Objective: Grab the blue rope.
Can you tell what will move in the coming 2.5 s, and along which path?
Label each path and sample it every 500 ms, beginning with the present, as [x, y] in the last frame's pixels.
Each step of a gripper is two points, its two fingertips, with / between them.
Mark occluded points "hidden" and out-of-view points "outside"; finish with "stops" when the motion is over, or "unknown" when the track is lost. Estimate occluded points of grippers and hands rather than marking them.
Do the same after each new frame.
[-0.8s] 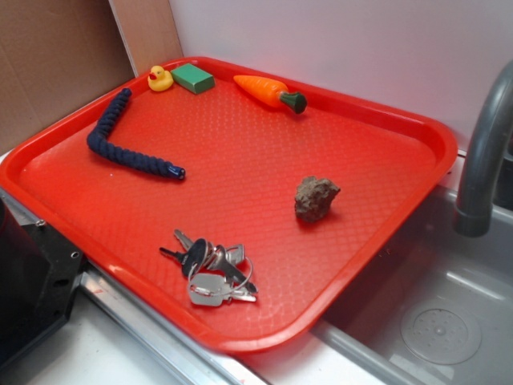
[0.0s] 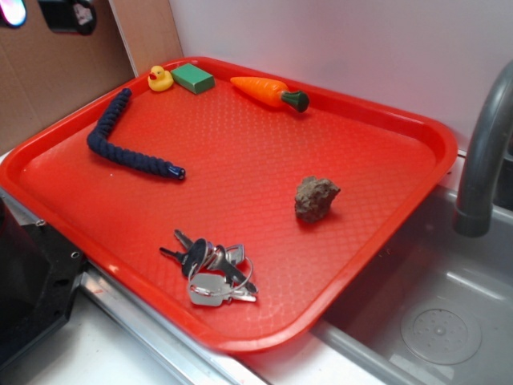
dark blue rope: [117, 146] [117, 146] [117, 146] [117, 145] [117, 144] [105, 78]
robot's right gripper: [11, 23]/[70, 31] [34, 94]/[96, 82] [70, 153]/[126, 139] [90, 157]/[133, 146] [94, 131]/[121, 129] [104, 29]/[130, 34]

